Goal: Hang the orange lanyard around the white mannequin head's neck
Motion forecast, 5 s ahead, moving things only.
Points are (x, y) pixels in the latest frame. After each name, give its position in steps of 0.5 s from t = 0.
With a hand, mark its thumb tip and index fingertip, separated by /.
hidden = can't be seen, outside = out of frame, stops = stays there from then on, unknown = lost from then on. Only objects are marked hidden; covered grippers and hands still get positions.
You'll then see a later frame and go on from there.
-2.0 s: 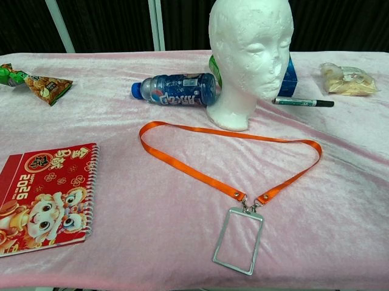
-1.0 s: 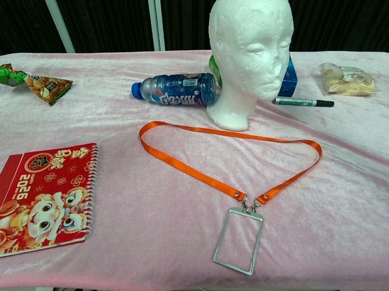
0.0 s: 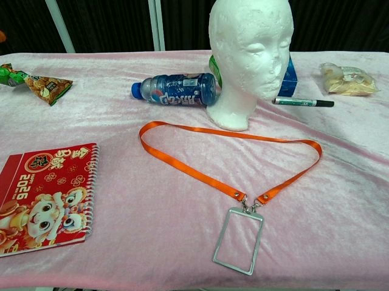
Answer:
left robot hand: (4, 37)/(6, 6) outside outside outside outside outside outside outside (52, 101)/(64, 75) (119, 114)/(122, 98) (145, 118)/(144, 105)
right robot hand: outside (322, 127)/(313, 99) (304, 133)/(301, 117) (301, 141)/(301, 131) (301, 144)/(303, 137) (299, 144)/(302, 139) (298, 142)/(302, 139) (297, 143)/(301, 139) (298, 141)/(302, 137) (297, 142)/(301, 138) (294, 142)/(298, 139)

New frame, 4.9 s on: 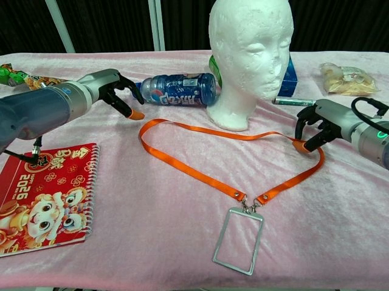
orange lanyard with badge holder: (232, 181) (233, 181) (233, 182) (234, 182) (234, 181) (234, 174) (246, 145) (253, 90) (254, 74) (247, 60) (241, 48)
blue drink bottle: (175, 90) (180, 85) stops
left robot hand: (143, 116)/(143, 103) (149, 124)/(148, 111) (149, 125)/(147, 118) (152, 127)/(151, 122) (155, 127)/(153, 123) (168, 112)/(165, 109) (156, 75)/(153, 70) (145, 18)/(142, 12) outside outside outside
right robot hand: (294, 142)/(298, 139) (296, 141)/(300, 138) (300, 139)/(304, 136) (301, 136)/(305, 133) (300, 134)/(305, 130) (299, 114)/(304, 111) (333, 64)/(338, 58) (354, 13)/(359, 9) outside outside outside

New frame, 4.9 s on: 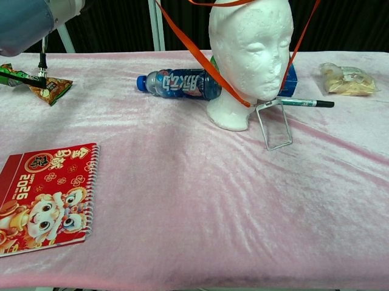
orange lanyard with badge holder: (242, 49) (238, 44) (233, 48) (229, 57) (230, 81) (235, 104) stops
left robot hand: outside outside outside (150, 9)/(147, 7) (159, 29)/(152, 16) (160, 33)/(149, 8) (133, 25)/(126, 0) (103, 29)/(100, 0) outside outside outside
right robot hand: outside outside outside outside outside (288, 7)/(291, 0) outside outside outside (366, 112)/(346, 101) (324, 117)/(307, 108)

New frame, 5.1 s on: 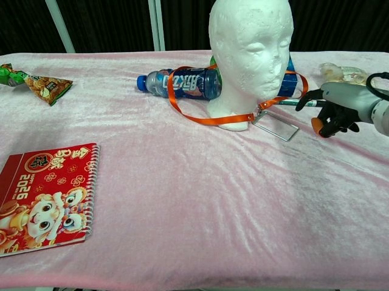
orange lanyard with badge holder: (235, 104) (235, 104) (235, 104) (235, 104) (235, 105) (236, 106) (236, 106) (238, 109) (240, 114) (242, 120) (244, 126)
right robot hand: (313, 119)/(297, 110) (301, 132)/(287, 122) (299, 143)/(285, 133) (297, 147)/(283, 137) (296, 152)/(280, 142) (297, 157)/(280, 147) (295, 157)/(279, 147) (293, 161)/(276, 151) (292, 172)/(274, 164) (294, 185)/(274, 176) (297, 201)/(275, 191)

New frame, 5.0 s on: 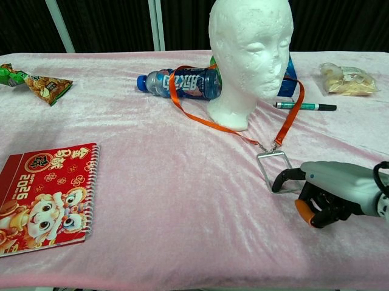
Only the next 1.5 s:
orange lanyard with badge holder: (244, 126) (247, 133) (249, 136) (249, 136)
right robot hand: (297, 201)/(275, 191) (305, 215)/(280, 206) (306, 219)/(278, 202) (337, 201)/(309, 144)

